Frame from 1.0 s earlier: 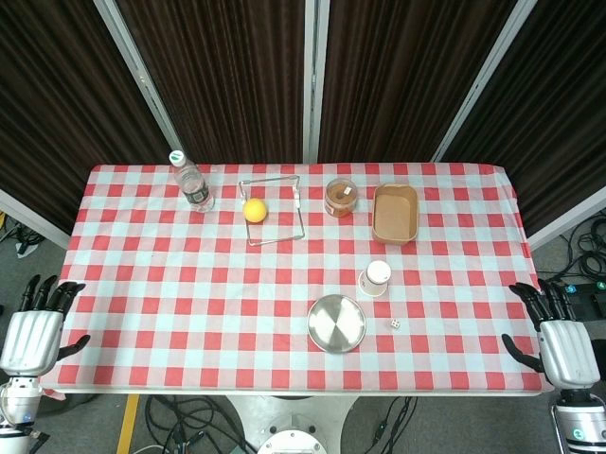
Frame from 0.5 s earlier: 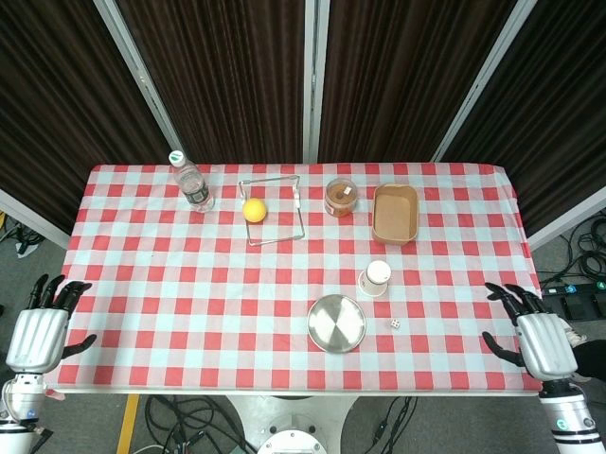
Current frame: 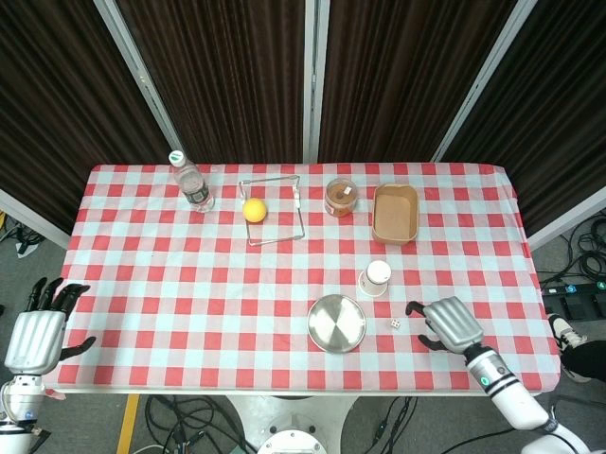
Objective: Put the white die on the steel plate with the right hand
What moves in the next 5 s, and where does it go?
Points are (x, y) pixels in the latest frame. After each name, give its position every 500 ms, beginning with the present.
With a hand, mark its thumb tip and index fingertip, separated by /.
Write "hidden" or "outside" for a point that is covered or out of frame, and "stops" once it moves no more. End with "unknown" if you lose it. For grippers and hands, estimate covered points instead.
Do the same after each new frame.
white die: (395, 323) (395, 323) (394, 321) (363, 323) (335, 329) (329, 330) (329, 330) (329, 330) hidden hidden hidden
white paper cup: (375, 278) (375, 278) (375, 278) (375, 278) (375, 278) (375, 278) (375, 278) (368, 284) (340, 315) (329, 325) (334, 315)
right robot hand: (419, 337)/(407, 313) (399, 331)/(387, 315) (395, 326)/(389, 317) (367, 329)/(360, 320) (354, 322)/(344, 308) (380, 295)/(368, 250) (385, 293)/(375, 254) (373, 293)/(364, 266) (349, 323)/(334, 298) (339, 334)/(322, 309) (343, 324)/(327, 300)

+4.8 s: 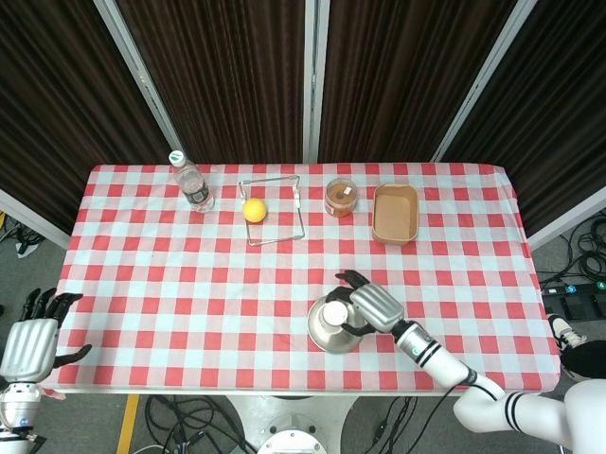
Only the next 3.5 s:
white paper cup: (333, 316) (334, 314) (333, 318) (332, 320) (334, 316) (347, 292) (369, 276) (373, 273)
right robot hand: (343, 325)/(327, 301) (344, 321)/(328, 298) (342, 327)/(326, 302) (341, 328)/(324, 303) (344, 324)/(328, 300) (358, 303)/(344, 276) (378, 286)/(369, 244) (456, 301)/(457, 253)

